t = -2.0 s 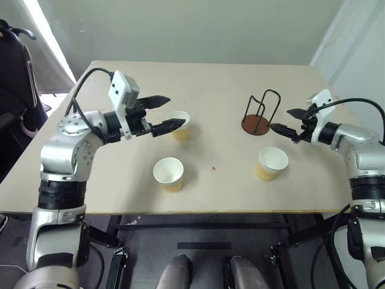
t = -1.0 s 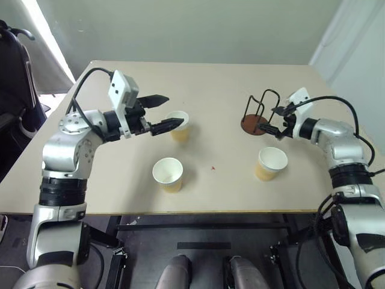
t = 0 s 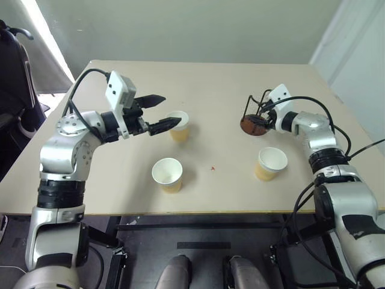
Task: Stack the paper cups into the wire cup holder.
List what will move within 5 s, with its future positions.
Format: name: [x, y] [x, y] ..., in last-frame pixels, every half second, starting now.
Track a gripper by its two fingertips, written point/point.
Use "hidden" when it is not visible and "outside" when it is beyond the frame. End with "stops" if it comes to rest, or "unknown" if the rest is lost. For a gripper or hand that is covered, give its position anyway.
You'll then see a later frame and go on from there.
wire cup holder with wooden base: [259, 114] [251, 116] [235, 126] [221, 144] [215, 154] [216, 155] [216, 155] stops
left gripper: [166, 98]/[182, 119] [166, 99]/[181, 119] [164, 112]/[174, 135] [164, 123]/[171, 147] [165, 130]/[168, 155] [166, 135]/[167, 162] [166, 135]/[167, 162] [167, 136]/[168, 163] [169, 143]/[166, 171] [170, 153]/[161, 181] [171, 160]/[158, 189]
right gripper: [258, 107]/[248, 118] [248, 110]/[246, 113] [236, 120]/[235, 124] [222, 139]/[221, 144] [217, 149]/[215, 155] [218, 150]/[216, 158] [225, 143]/[222, 163] [241, 125]/[234, 150] [248, 120]/[242, 148] [250, 121]/[249, 152] [253, 123]/[256, 157]

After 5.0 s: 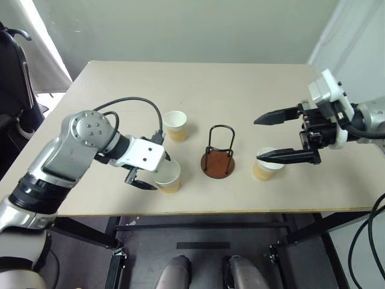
tan and white paper cup: [167, 175] [167, 175] [167, 172] [170, 162] [185, 123] [199, 120] [209, 117] [218, 117] [222, 113] [223, 120] [221, 128]
left gripper: [171, 160]/[158, 189] [174, 163]/[160, 191] [171, 171]/[162, 188] [169, 171]/[168, 174] [182, 130]/[184, 136] [195, 125]/[198, 133] [204, 122]/[207, 130] [212, 122]/[215, 131] [215, 119]/[218, 128] [217, 125]/[219, 134] [217, 132]/[218, 140]
right gripper: [253, 123]/[256, 157] [255, 123]/[258, 158] [255, 124]/[258, 158] [256, 123]/[257, 156] [256, 117]/[254, 147] [257, 119]/[254, 149] [262, 121]/[258, 151] [262, 122]/[258, 152] [263, 122]/[260, 152] [274, 108]/[269, 139] [275, 108]/[269, 140]

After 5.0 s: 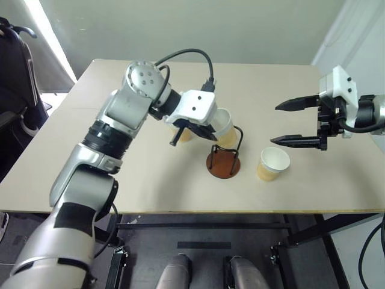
tan and white paper cup: [221, 128] [227, 151] stops
tan and white paper cup: [271, 163] [271, 163] [271, 163] [271, 163] [271, 163] [272, 163] [260, 137] [249, 111] [239, 125] [236, 131] [224, 146]
left gripper: [217, 132]/[218, 140] [226, 125]/[213, 151] [227, 87]/[227, 119] [183, 112]/[181, 141] [179, 113]/[178, 141] [177, 113]/[176, 142] [175, 114]/[174, 142] [174, 114]/[173, 143] [174, 116]/[173, 144] stops
right gripper: [275, 108]/[269, 140] [274, 110]/[269, 141] [271, 116]/[266, 148] [268, 140]/[268, 171] [269, 154]/[273, 183] [271, 167]/[268, 174] [262, 141]/[256, 150] [253, 115]/[245, 126] [244, 129]/[236, 139] [241, 135]/[235, 144] [225, 118]/[225, 150]

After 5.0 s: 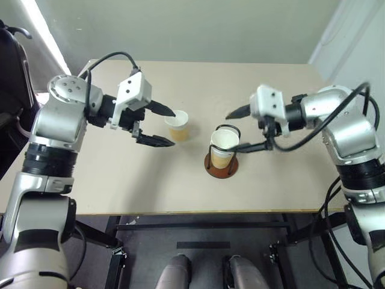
tan and white paper cup: [178, 125] [178, 125] [178, 125] [182, 118] [188, 110] [193, 101] [204, 92] [207, 102] [208, 110] [223, 113] [225, 119]
left gripper: [176, 116]/[176, 144] [176, 115]/[175, 140] [176, 114]/[174, 136] [182, 114]/[180, 131] [188, 112]/[188, 123] [193, 110]/[195, 114] [200, 96]/[206, 108] [202, 105]/[208, 118] [203, 110]/[209, 124] [217, 114]/[221, 128] [219, 119]/[223, 133]
right gripper: [225, 118]/[225, 150] [237, 103]/[234, 136] [248, 88]/[244, 122] [258, 95]/[254, 128] [267, 104]/[266, 138] [277, 113]/[277, 147] [274, 120]/[276, 154] [271, 124]/[271, 158] [266, 127]/[266, 161] [264, 129]/[263, 163] [264, 128]/[263, 162]

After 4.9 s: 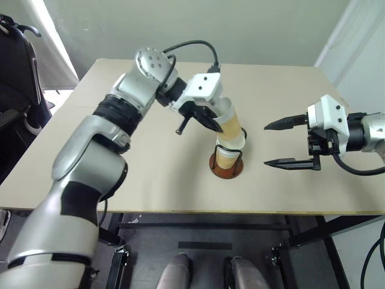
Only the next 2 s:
tan and white paper cup: [226, 118] [225, 123] [227, 129] [226, 136] [226, 142]
left gripper: [219, 119]/[223, 132] [219, 123]/[223, 136] [222, 127]/[223, 141] [205, 97]/[210, 117] [188, 66]/[198, 92]
right gripper: [263, 128]/[263, 163] [264, 128]/[263, 162] [264, 128]/[263, 162] [267, 123]/[264, 153] [269, 117]/[265, 144]

